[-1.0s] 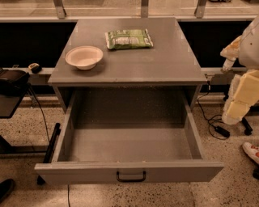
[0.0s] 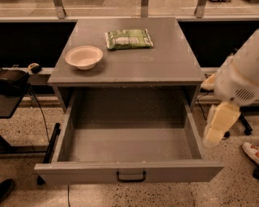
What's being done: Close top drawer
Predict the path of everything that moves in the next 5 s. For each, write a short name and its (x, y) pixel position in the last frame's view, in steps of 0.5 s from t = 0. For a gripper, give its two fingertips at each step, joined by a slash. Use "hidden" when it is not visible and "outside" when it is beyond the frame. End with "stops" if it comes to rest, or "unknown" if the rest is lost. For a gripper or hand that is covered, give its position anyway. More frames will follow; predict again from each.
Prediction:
grey top drawer: (129, 137) (129, 137) (129, 137) (129, 137) (129, 137) (129, 137) (129, 137) (129, 136) (129, 136) (129, 132) (129, 126)
white gripper with yellow fingers: (202, 86)/(208, 145) (191, 126)/(195, 172) (186, 161)/(186, 175) (183, 168)/(183, 177) (180, 175)/(179, 179) (178, 177)/(178, 181) (177, 180)/(177, 184) (171, 182)/(170, 186) (169, 180)/(168, 184) (165, 174)/(164, 177) (158, 165)/(158, 168)

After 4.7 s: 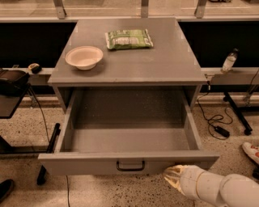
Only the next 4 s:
grey top drawer: (129, 131) (129, 124) (129, 118) (129, 112) (129, 104) (129, 104) (129, 102) stops
white gripper with yellow fingers: (163, 172)/(163, 175) (156, 161)/(155, 165) (148, 151)/(147, 154) (148, 140)/(147, 143) (151, 126)/(151, 129) (149, 125)/(149, 128) (145, 121)/(145, 124) (147, 121)/(147, 124) (149, 120)/(149, 123)

